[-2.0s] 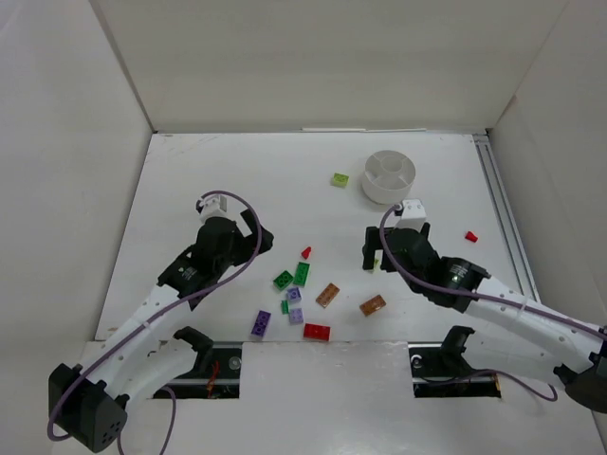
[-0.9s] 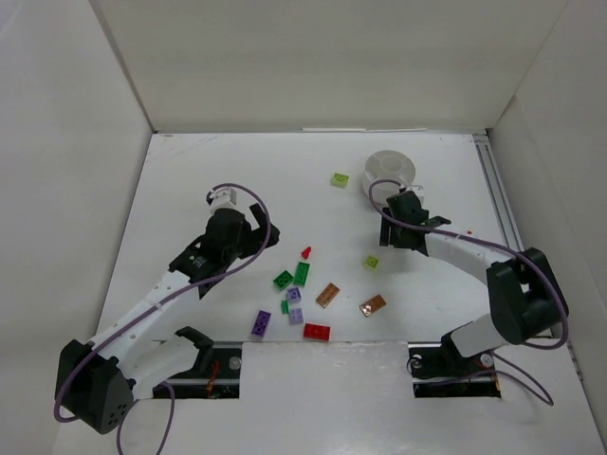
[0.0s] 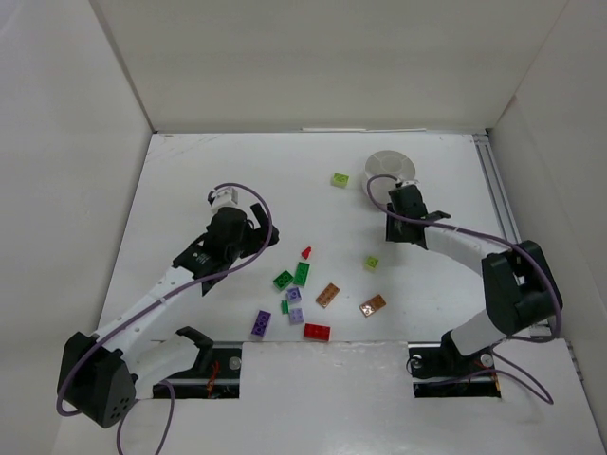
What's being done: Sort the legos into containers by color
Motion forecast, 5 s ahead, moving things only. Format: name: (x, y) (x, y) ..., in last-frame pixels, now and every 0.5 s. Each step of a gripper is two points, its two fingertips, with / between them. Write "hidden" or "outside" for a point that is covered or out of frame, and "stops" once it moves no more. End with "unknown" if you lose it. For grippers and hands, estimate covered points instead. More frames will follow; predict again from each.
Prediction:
robot's left gripper: (247, 242)/(276, 230) (253, 232)/(283, 222) (254, 224)/(285, 214) (263, 215)/(293, 207) (297, 183)/(326, 183) (316, 184)/(342, 187) (325, 181)/(348, 184) (332, 180)/(344, 181) (327, 172)/(340, 174) (376, 165)/(390, 168) (380, 174)/(394, 175)
robot's right gripper: (391, 234)/(401, 234) (387, 183)/(397, 182) (386, 181)/(396, 179) (385, 181)/(401, 178) (400, 175)/(421, 175) (421, 195)/(442, 196) (427, 196)/(448, 198) (431, 195)/(453, 198) (437, 206)/(459, 209) (443, 210)/(466, 214) (445, 210)/(469, 214)

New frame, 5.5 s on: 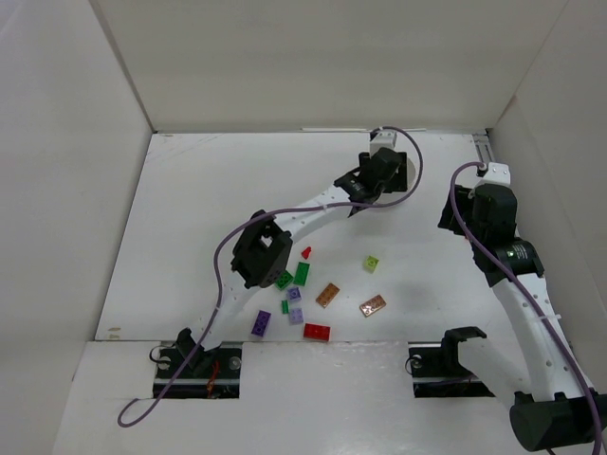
robot's left gripper: (381, 177)/(402, 178) (375, 177)/(406, 179) (295, 172)/(331, 168) (267, 248)/(299, 241) (265, 250)/(297, 243) (265, 249)/(298, 243) (266, 244)/(297, 238) (269, 243)/(300, 238) (268, 242)/(299, 237) (256, 236)/(287, 228) (257, 237)/(287, 229)
robot's right gripper: (445, 210)/(470, 214) (444, 210)/(468, 214) (382, 235)/(406, 231) (354, 266)/(377, 265) (364, 270)/(377, 271) (375, 234)/(378, 234) (368, 237)/(389, 236) (362, 251)/(377, 248) (369, 238)/(380, 236) (392, 170)/(403, 170) (392, 173)/(403, 172)

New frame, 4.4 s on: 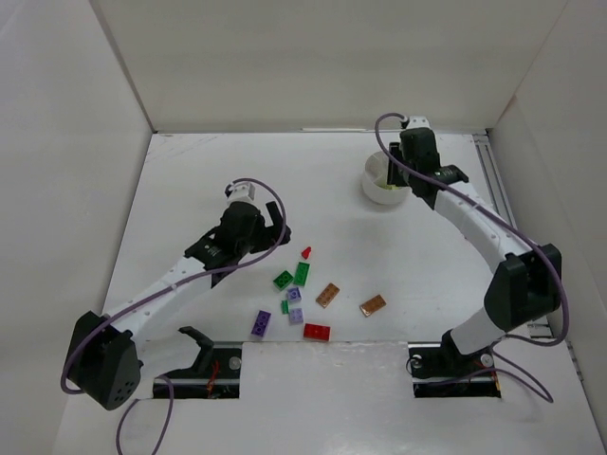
dark green square brick: (283, 280) (283, 280) (283, 280) (283, 280) (283, 280) hidden hidden hidden (316, 225) (319, 218) (323, 210)
robot's left gripper: (259, 237)/(289, 230) (257, 237)/(287, 230) (258, 236)/(288, 229) (263, 243)/(293, 238) (262, 273)/(291, 265) (266, 283)/(293, 277) (274, 282)/(289, 279) (285, 269)/(294, 267) (311, 231)/(318, 228) (316, 219)/(322, 214) (313, 219)/(325, 204)
robot's right gripper: (392, 174)/(403, 173) (392, 175)/(403, 174) (385, 174)/(404, 172) (377, 190)/(410, 186) (375, 238)/(408, 234) (380, 241)/(412, 239) (381, 243)/(414, 241) (375, 246)/(407, 241) (326, 252)/(346, 230) (308, 230)/(324, 219) (313, 219)/(321, 215)

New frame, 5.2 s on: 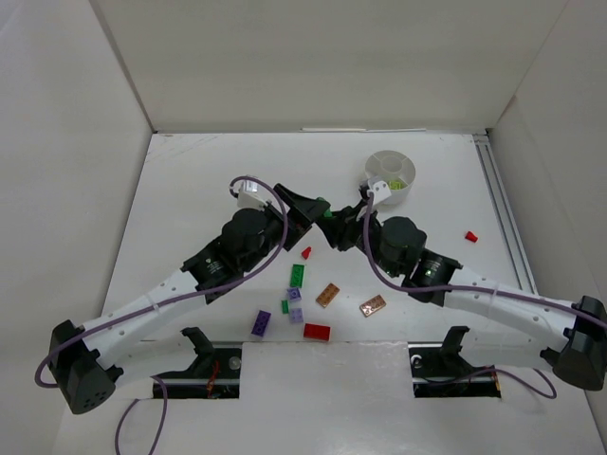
dark green square brick: (324, 208) hidden hidden hidden (406, 178) hidden hidden (406, 178) stops
long dark green brick: (297, 276) (297, 276) (297, 276) (297, 276) (297, 276) (297, 276) (297, 276) (297, 276) (297, 276) (308, 256) (324, 225)
robot's left gripper: (310, 223)/(327, 203) (266, 198)/(285, 177) (263, 211)/(287, 195) (264, 218)/(289, 204) (264, 220)/(289, 206) (259, 258)/(287, 247) (269, 287)/(299, 279) (280, 272)/(308, 269) (295, 270)/(304, 269) (300, 255)/(308, 253) (319, 213)/(326, 207)
robot's right gripper: (316, 217)/(324, 213) (351, 203)/(360, 202) (408, 156)/(417, 157) (407, 172)/(415, 173) (403, 170)/(418, 172) (386, 186)/(415, 186) (368, 238)/(399, 235) (380, 240)/(412, 240) (381, 240)/(413, 241) (372, 243)/(401, 240) (323, 242)/(346, 230)

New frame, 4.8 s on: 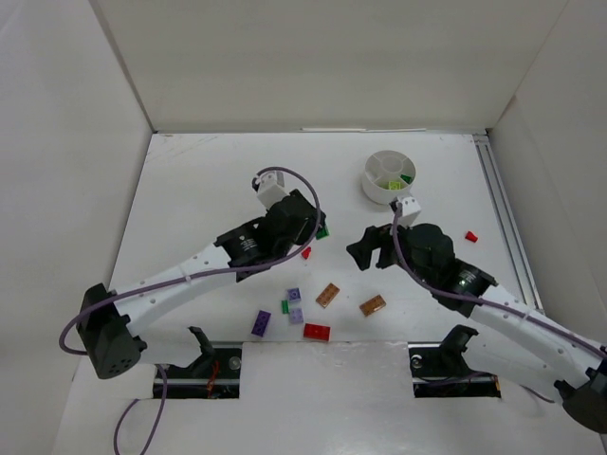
long dark green brick: (321, 228) (327, 220) (336, 208) (386, 182) (407, 173) stops
robot's left gripper: (314, 220)/(322, 215) (321, 212)/(328, 207) (317, 208)/(331, 198) (280, 197)/(307, 180) (263, 218)/(291, 203) (264, 222)/(293, 209) (266, 231)/(296, 220) (275, 290)/(294, 288) (274, 305)/(287, 302) (278, 305)/(290, 302) (281, 309)/(295, 306)
robot's right gripper: (346, 246)/(370, 237) (321, 230)/(336, 223) (326, 216)/(330, 214) (380, 193)/(385, 193) (410, 168)/(414, 168) (409, 173)/(414, 173) (407, 171)/(422, 171) (389, 213)/(409, 212) (395, 218)/(415, 219) (397, 220)/(418, 221) (399, 221)/(420, 222)

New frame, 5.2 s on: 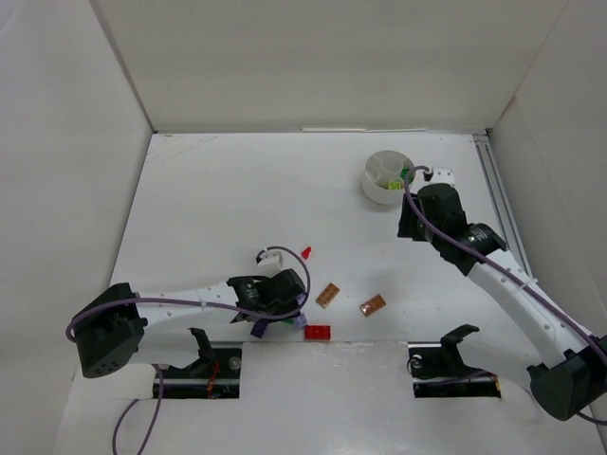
small dark green brick: (288, 318) hidden hidden hidden hidden hidden hidden hidden (361, 229) stops
lavender square brick: (300, 321) (308, 330) (311, 332) stops
large red brick: (318, 333) (328, 333) (331, 334) stops
robot's left gripper: (282, 314)/(296, 312) (283, 333)/(300, 330) (284, 337)/(301, 334) (285, 336)/(297, 334) (285, 331)/(302, 329) (289, 326)/(299, 325) (324, 245)/(332, 243) (352, 229)/(357, 229) (360, 233)/(363, 234) stops
robot's right gripper: (401, 222)/(422, 223) (404, 222)/(426, 224) (407, 225)/(428, 226) (410, 227)/(432, 229) (410, 230)/(432, 231) (408, 231)/(429, 232) (389, 243)/(407, 233) (359, 257)/(370, 234) (350, 239)/(363, 215) (354, 243)/(365, 218) (348, 241)/(355, 221)

